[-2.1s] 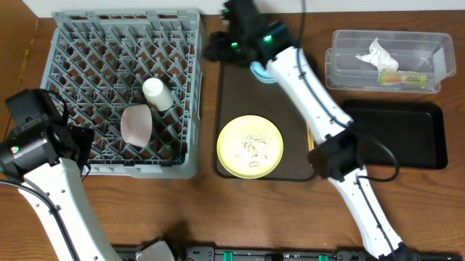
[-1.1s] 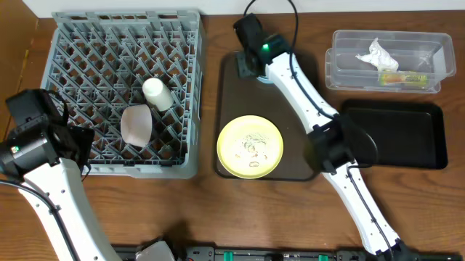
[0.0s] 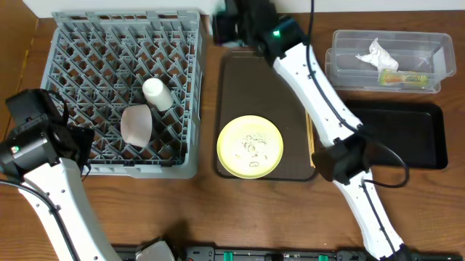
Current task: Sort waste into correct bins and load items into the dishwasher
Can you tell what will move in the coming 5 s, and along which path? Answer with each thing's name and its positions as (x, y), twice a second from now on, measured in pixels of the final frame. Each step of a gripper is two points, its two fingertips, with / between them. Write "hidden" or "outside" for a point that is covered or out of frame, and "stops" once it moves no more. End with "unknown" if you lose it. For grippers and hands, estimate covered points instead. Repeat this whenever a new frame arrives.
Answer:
light blue bowl: (227, 25) (139, 33) (136, 39) (153, 44) (145, 50) (144, 52) (142, 53) (137, 58) (145, 53) (163, 59) (163, 59)
robot's right gripper: (206, 17)/(206, 17) (132, 25)/(132, 25) (131, 59)/(131, 59) (154, 46)/(154, 46) (141, 54)/(141, 54) (144, 56)/(144, 56) (151, 43)/(151, 43) (139, 59)/(139, 59) (152, 51)/(153, 51) (179, 35)/(185, 34) (231, 23)/(254, 28)

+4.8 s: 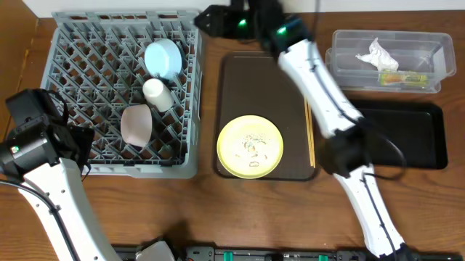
robot's right gripper: (199, 21)/(214, 23) (290, 56)/(327, 59) (297, 102)/(322, 99) (295, 118)/(301, 118) (299, 112)/(304, 112) (298, 106)/(311, 105) (299, 112)/(310, 111) (299, 114)/(308, 113) (296, 117)/(309, 116) (296, 119)/(308, 118) (294, 120)/(305, 119)

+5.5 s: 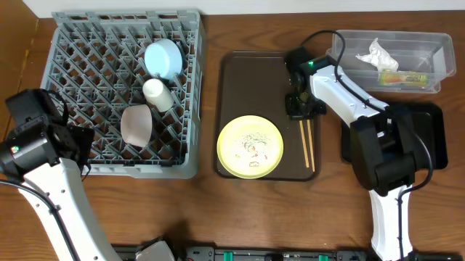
wooden chopstick: (302, 128) (287, 104) (207, 71) (186, 85) (181, 96) hidden hidden hidden hidden hidden hidden
wooden chopstick: (310, 132) (310, 132) (310, 132) (310, 132) (310, 132) (310, 132) (310, 132) (310, 132) (308, 133) (304, 134) (286, 133)
robot's right gripper: (301, 119)/(301, 119) (283, 87)/(283, 87) (212, 59)/(212, 59) (177, 81)/(177, 81) (182, 86)/(182, 86) (170, 91)/(190, 90) (259, 77)/(297, 74) (287, 103)/(308, 100) (295, 107)/(314, 104) (302, 113)/(305, 112) (294, 112)/(294, 112)

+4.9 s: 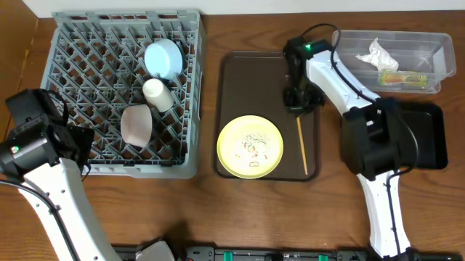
wooden chopstick: (301, 136) (228, 120) (180, 112) (183, 115) stops
yellow plate with food scraps: (250, 146) (250, 146) (250, 146) (250, 146) (250, 146) (250, 146) (251, 146) (265, 135) (272, 129) stops
robot's right gripper: (299, 115)/(299, 115) (232, 79)/(232, 79) (178, 88)/(178, 88) (172, 92)/(186, 93) (206, 81)/(238, 81) (262, 111)/(295, 106) (274, 131)/(281, 130) (280, 130)/(285, 129) (299, 104)/(299, 104) (305, 63)/(330, 67) (362, 57)/(406, 69)

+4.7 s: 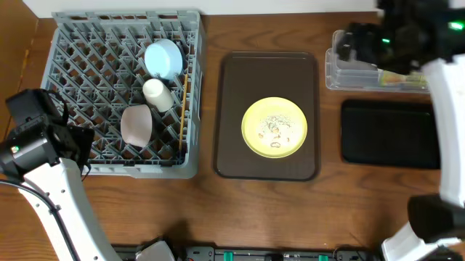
robot's left gripper: (63, 181)/(77, 140) (63, 181)/(77, 140) (66, 180)/(80, 139) (82, 176)/(95, 135) stops
robot's right gripper: (340, 50)/(381, 61) (377, 49)/(423, 61) (409, 47)/(458, 63) (409, 47)/(458, 63) (405, 42)/(452, 59) (304, 62)/(340, 70) (243, 99)/(276, 102) (235, 114)/(268, 116) (218, 122)/(252, 121) (231, 101)/(266, 104) (231, 113)/(260, 115)

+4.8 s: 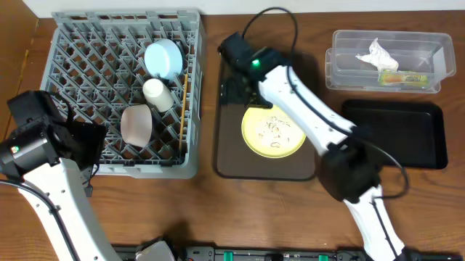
yellow plate with food scraps: (274, 128) (274, 128) (274, 128) (274, 128) (274, 128) (274, 128) (277, 124) (280, 121) (280, 122) (281, 126) (286, 127)
robot's right gripper: (227, 101)/(258, 104) (227, 115)/(252, 118) (232, 111)/(251, 114) (233, 111)/(251, 114) (239, 113)/(255, 116) (241, 114)/(254, 117) (248, 114)/(249, 114) (250, 114)/(250, 114) (249, 125)/(249, 125) (250, 133)/(250, 133) (255, 135)/(255, 135)

